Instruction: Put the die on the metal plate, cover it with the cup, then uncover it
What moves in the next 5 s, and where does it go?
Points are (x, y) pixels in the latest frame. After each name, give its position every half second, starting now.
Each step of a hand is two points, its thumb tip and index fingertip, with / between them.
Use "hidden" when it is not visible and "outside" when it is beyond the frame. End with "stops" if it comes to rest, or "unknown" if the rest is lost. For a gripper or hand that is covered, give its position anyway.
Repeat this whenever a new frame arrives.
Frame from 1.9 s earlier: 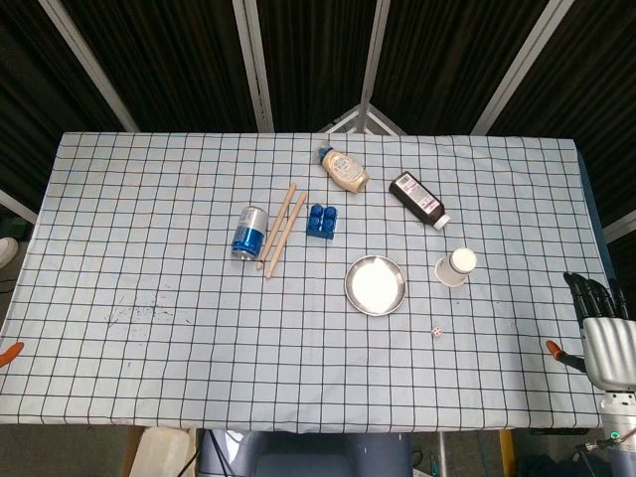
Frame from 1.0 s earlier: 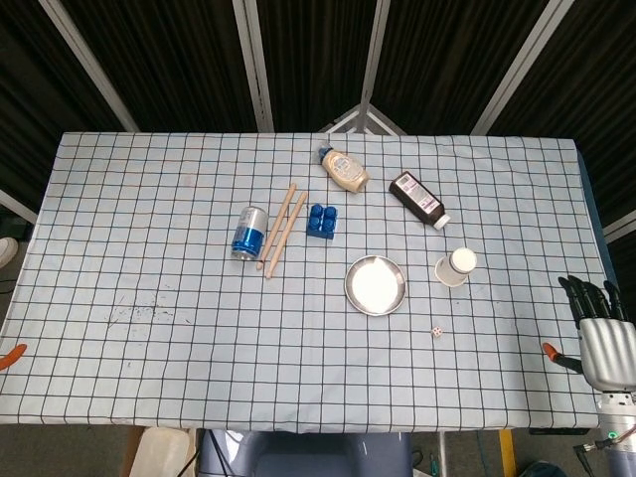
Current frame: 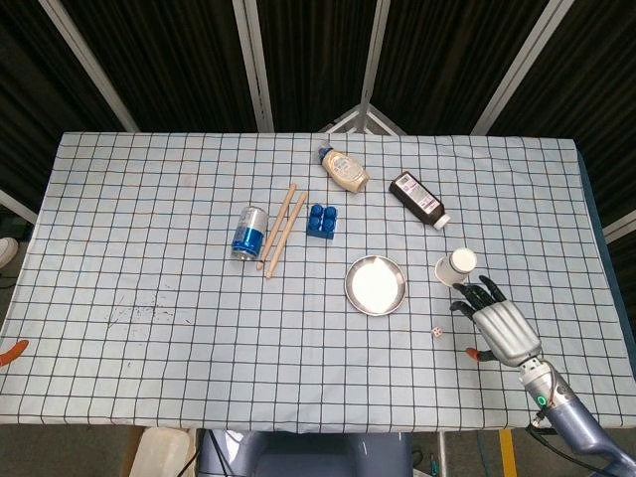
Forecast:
small white die: (436, 332) (436, 332) (436, 332) (436, 332) (436, 332) (436, 332) (435, 330) (436, 329) (436, 329) (435, 328) (425, 326)
left robot hand: (27, 342)/(0, 279) (25, 341)/(0, 279) (26, 342)/(0, 279) (27, 341)/(1, 279) (29, 341)/(4, 278) (30, 341)/(5, 278) (32, 341)/(9, 277) (34, 341)/(13, 277) (35, 341)/(14, 277) (34, 341)/(13, 276) (32, 341)/(10, 275)
right robot hand: (467, 350)/(451, 309) (451, 342)/(439, 314) (444, 344)/(433, 316) (439, 344)/(430, 319) (438, 341)/(430, 321) (437, 339)/(430, 320) (436, 335)/(433, 324) (437, 334)/(433, 324) (437, 334)/(434, 324) (436, 333)/(433, 323) (428, 330)/(424, 320)

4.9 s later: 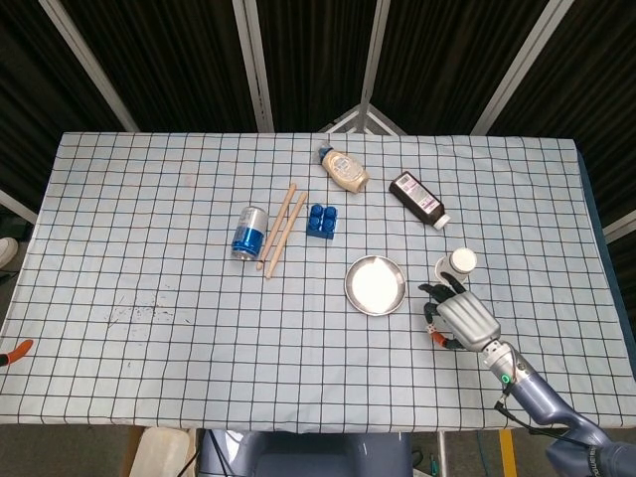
small white die: (430, 329) (404, 313) (386, 299) (382, 289) (379, 285) (375, 285) stops
right robot hand: (433, 333)/(429, 323) (406, 318)/(401, 308) (388, 304)/(383, 294) (384, 294)/(380, 284) (384, 296)/(370, 264) (402, 291)/(379, 234) (431, 284)/(411, 229) (452, 285)/(438, 241) (455, 278)/(444, 244) (460, 273)/(450, 244) (465, 273)/(456, 247)

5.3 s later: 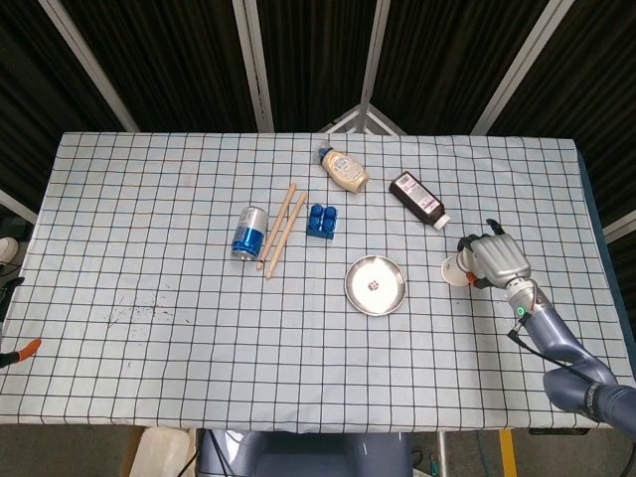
white paper cup: (461, 266) (459, 265) (437, 264) (388, 278) (375, 280) (383, 281) (388, 292) (370, 290) (372, 278) (394, 278) (388, 287)
round metal plate: (376, 285) (376, 285) (376, 285) (376, 285) (376, 285) (376, 285) (380, 284) (377, 288) (376, 285) (388, 280) (389, 285)
right robot hand: (468, 274)/(460, 249) (466, 272)/(458, 248) (445, 271)/(435, 246) (395, 285)/(382, 260) (382, 286)/(369, 262) (390, 287)/(378, 264) (396, 298)/(382, 275) (374, 296)/(360, 273) (378, 285)/(365, 263) (399, 285)/(388, 262) (395, 295)/(382, 272)

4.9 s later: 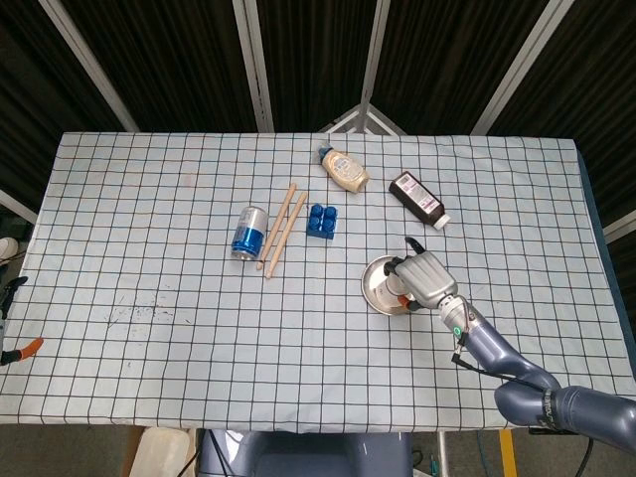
white paper cup: (393, 289) (372, 278) (396, 281) (384, 296) (373, 281) (393, 281) (409, 267) (454, 264) (463, 267) stops
round metal plate: (392, 285) (379, 284) (386, 283) (390, 290) (376, 293) stops
right robot hand: (399, 297)/(387, 274) (376, 284)/(363, 261) (400, 288)/(389, 265) (390, 304)/(375, 281) (378, 288)/(365, 266) (399, 289)/(387, 265) (414, 277)/(402, 252) (457, 273)/(447, 249) (467, 276)/(457, 252) (465, 276)/(455, 252) (468, 283)/(453, 230)

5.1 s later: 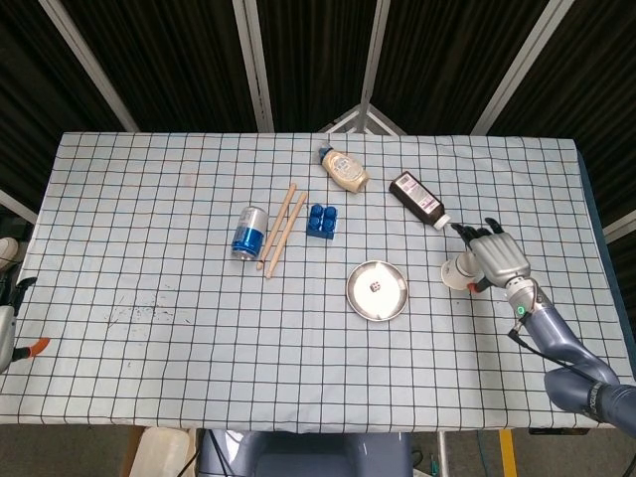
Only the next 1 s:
right robot hand: (469, 285)/(452, 225) (499, 300)/(488, 234) (554, 344)/(568, 272)

